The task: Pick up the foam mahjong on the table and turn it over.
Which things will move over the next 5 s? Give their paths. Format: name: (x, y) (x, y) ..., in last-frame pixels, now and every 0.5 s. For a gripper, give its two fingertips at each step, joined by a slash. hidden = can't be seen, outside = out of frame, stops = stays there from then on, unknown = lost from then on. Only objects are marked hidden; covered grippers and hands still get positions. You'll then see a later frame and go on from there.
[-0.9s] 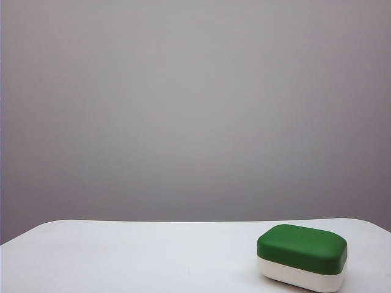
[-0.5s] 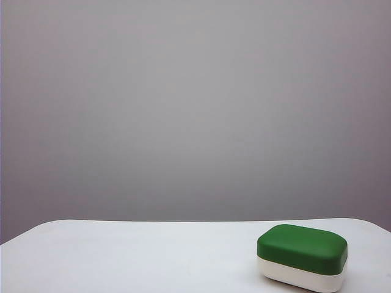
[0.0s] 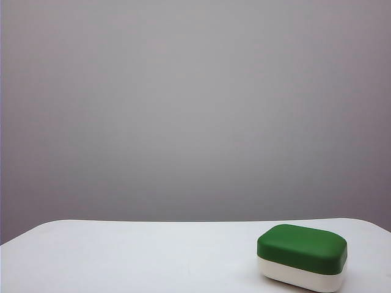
green and white foam mahjong tile: (302, 258) (301, 258) (295, 258) (315, 229) (324, 219) (289, 239) (255, 246) (256, 267) stops
robot's left gripper: outside (56, 75)/(56, 75) (92, 65)/(93, 65) (92, 75)/(92, 75) (88, 78)/(88, 78) (87, 78)/(88, 78) (87, 79)/(88, 79) (81, 89)/(81, 89) (60, 71)/(60, 70) (7, 45)/(8, 45) outside
robot's right gripper: outside (326, 196)/(382, 213) (308, 251)/(325, 262) (324, 222)/(327, 223) (332, 203)/(334, 201) (283, 229)/(293, 212) (208, 222)/(232, 210) (217, 156)/(240, 158) (326, 145)/(332, 146) (363, 98)/(370, 100) outside

